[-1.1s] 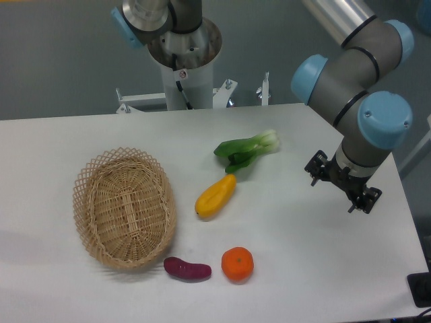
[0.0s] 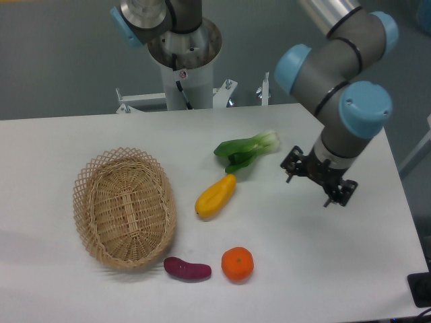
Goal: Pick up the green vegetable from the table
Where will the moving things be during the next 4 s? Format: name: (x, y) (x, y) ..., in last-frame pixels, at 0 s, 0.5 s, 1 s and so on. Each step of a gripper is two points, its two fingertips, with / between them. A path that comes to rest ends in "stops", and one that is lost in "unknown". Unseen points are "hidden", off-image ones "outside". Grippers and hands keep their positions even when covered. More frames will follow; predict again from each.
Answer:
green bok choy: (246, 149) (246, 149) (246, 149) (246, 149) (246, 149) (251, 147) (273, 150) (304, 169) (321, 180)
gripper: (329, 203)/(294, 181) (297, 190)/(265, 169) (268, 172)/(241, 149) (257, 159)/(237, 133) (253, 158)/(234, 133) (246, 151)/(244, 148) (263, 148)/(263, 148) (297, 168)/(296, 167) (317, 196)/(316, 195)

